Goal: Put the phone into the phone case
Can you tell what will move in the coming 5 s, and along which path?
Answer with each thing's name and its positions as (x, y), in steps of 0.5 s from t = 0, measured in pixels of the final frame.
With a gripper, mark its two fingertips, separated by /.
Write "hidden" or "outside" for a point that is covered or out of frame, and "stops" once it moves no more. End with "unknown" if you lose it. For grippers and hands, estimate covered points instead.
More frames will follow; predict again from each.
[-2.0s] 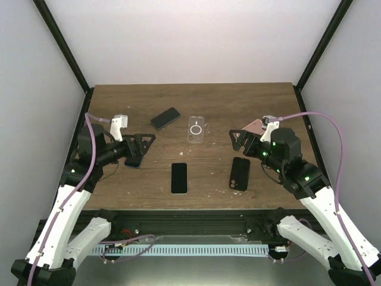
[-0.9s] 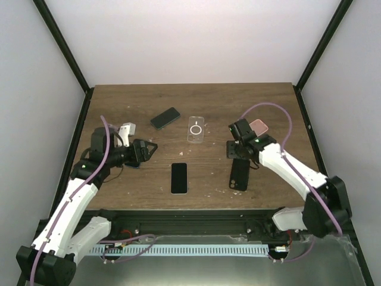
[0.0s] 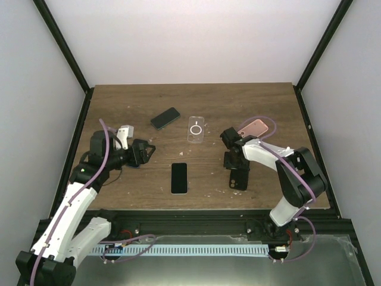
black-screen phone with light rim: (179, 178) (179, 178) (179, 178) (179, 178) (179, 178) (181, 178) (182, 179) (184, 179) (186, 180) (187, 181) (189, 173)
black phone case: (240, 174) (226, 168) (210, 168) stops
robot's left gripper: (139, 148)/(155, 148) (138, 148)/(155, 148) (138, 149)/(155, 148) (135, 148)/(152, 147) (126, 149)/(145, 147) (121, 148)/(141, 145) (120, 148)/(140, 145) (120, 148)/(139, 145) (120, 148)/(139, 145) (119, 148)/(139, 145) (123, 148)/(142, 145)
robot's right gripper: (231, 166)/(237, 167) (219, 162)/(219, 162) (197, 165)/(198, 165) (180, 168)/(192, 168) (167, 170)/(188, 171) (167, 174)/(189, 174) (169, 176)/(189, 175) (174, 178)/(190, 175) (177, 180)/(195, 178) (179, 181)/(195, 178) (180, 173)/(196, 168)

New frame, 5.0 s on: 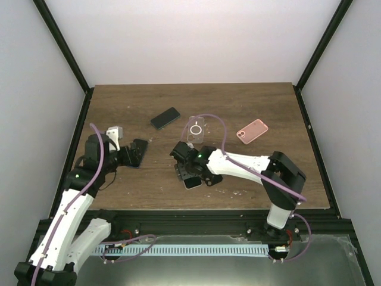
black-screen phone with light rim: (189, 173) (204, 164) (207, 167) (206, 168) (187, 173) (191, 172) (195, 171) stops
black phone case: (208, 170) (208, 170) (208, 170) (207, 170) (197, 173) stops
robot's left gripper: (124, 148)/(143, 146) (137, 151)/(152, 148) (143, 154)/(156, 150) (146, 157)/(159, 153) (146, 158)/(159, 153) (147, 159)/(159, 154) (147, 159)/(159, 154) (146, 159)/(158, 154) (146, 159)/(158, 154) (146, 160)/(159, 155) (150, 162)/(161, 157)
robot's right gripper: (181, 172)/(197, 166) (197, 164)/(212, 157) (199, 167)/(214, 159) (198, 168)/(213, 162) (178, 172)/(193, 168) (184, 169)/(200, 163) (188, 169)/(204, 164) (189, 171)/(205, 166) (189, 172)/(204, 167) (187, 172)/(204, 167) (189, 169)/(205, 165)

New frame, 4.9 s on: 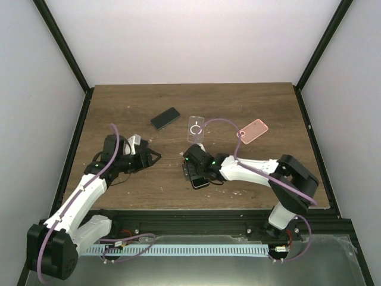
black-screen phone with light rim: (196, 171) (196, 171) (196, 171) (190, 178) (189, 178) (186, 180) (185, 180) (183, 180) (180, 181) (177, 181) (176, 181)
black phone case: (196, 172) (196, 172) (196, 172) (190, 179) (189, 179) (186, 181) (185, 181) (183, 182) (180, 182) (177, 182) (176, 182)
robot's left gripper: (149, 161)/(161, 156) (160, 170)/(168, 164) (164, 169)/(171, 164) (166, 172)/(173, 167) (173, 177)/(178, 172) (175, 173)/(178, 170) (173, 179)/(177, 176) (174, 180)/(177, 178) (171, 181)/(175, 178) (168, 182)/(173, 179) (168, 182)/(171, 180)
robot's right gripper: (186, 170)/(204, 165) (200, 167)/(208, 165) (197, 168)/(203, 167) (192, 174)/(198, 173) (195, 179)/(200, 178) (190, 183)/(197, 183) (185, 179)/(196, 179) (181, 180)/(192, 181) (178, 179)/(188, 181) (175, 178)/(183, 181) (174, 177)/(180, 181)

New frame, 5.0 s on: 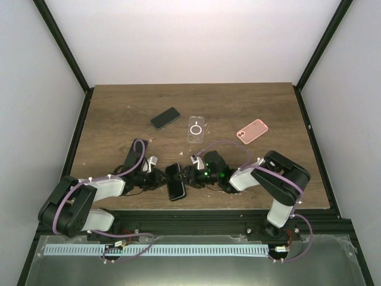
black-screen phone with light rim: (176, 181) (175, 182) (175, 182) (174, 184) (174, 184) (179, 164) (182, 160) (178, 163) (179, 160) (178, 155) (177, 156)
black phone case: (176, 182) (176, 183) (176, 183) (174, 184) (174, 184) (179, 165) (182, 161) (178, 163) (179, 161) (178, 156) (177, 157)
robot's left gripper: (168, 182)/(171, 180) (168, 183)/(172, 180) (168, 183)/(172, 181) (167, 184)/(172, 181) (167, 184)/(172, 182) (167, 166)/(174, 163) (172, 161)/(173, 160) (174, 163)/(174, 163) (174, 160)/(174, 160) (174, 155)/(174, 155) (173, 157)/(173, 157)
robot's right gripper: (174, 177)/(180, 181) (178, 180)/(180, 182) (176, 180)/(180, 182) (178, 182)/(179, 183) (177, 182)/(178, 182) (183, 164)/(184, 164) (188, 160)/(189, 160) (184, 162)/(185, 162) (185, 166)/(188, 165) (185, 171)/(186, 172) (185, 172)/(185, 172)

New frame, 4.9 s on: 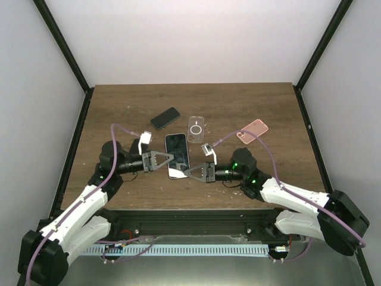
black-screen phone with light rim: (177, 156) (178, 157) (177, 159) (178, 164) (178, 167) (180, 169) (181, 172) (181, 175) (180, 175) (181, 173) (182, 170)
black phone case: (177, 157) (178, 157) (177, 159) (178, 164) (178, 167) (180, 169) (181, 172) (181, 175) (180, 176) (181, 173) (182, 171)
robot's right gripper: (185, 172)/(185, 172) (184, 163)/(187, 161) (181, 158)/(182, 157) (182, 165)/(183, 163) (183, 167)/(183, 166) (184, 169)/(185, 168) (186, 171)/(187, 168) (183, 155)/(187, 151) (184, 154)/(184, 153) (184, 154)/(189, 151) (186, 166)/(189, 164)

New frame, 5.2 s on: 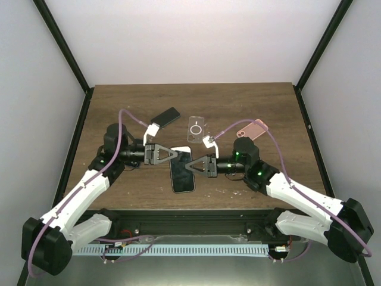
black-screen phone with light rim: (182, 169) (186, 159) (191, 148) (193, 143) (193, 141) (192, 140) (192, 139) (190, 149) (188, 157) (187, 157) (189, 152)
black phone case: (182, 170) (186, 159) (191, 148) (193, 143) (193, 141) (192, 140) (192, 139) (190, 149) (188, 157) (187, 158) (189, 153)
robot's left gripper: (178, 154)/(178, 154) (176, 156)/(178, 155) (177, 163)/(178, 159) (180, 158)/(180, 153) (179, 156)/(179, 151) (179, 155)/(179, 150) (179, 152)/(179, 151) (180, 157)/(180, 151) (180, 156)/(180, 155) (181, 154)/(181, 154) (182, 148)/(182, 148)
robot's right gripper: (186, 166)/(187, 165) (190, 157)/(191, 158) (198, 144)/(199, 144) (197, 141)/(197, 142) (198, 139)/(198, 140) (196, 139)/(197, 140) (196, 138)/(196, 139) (196, 144)/(197, 145) (190, 157)/(191, 156) (190, 163)/(194, 161) (193, 167)/(194, 167)

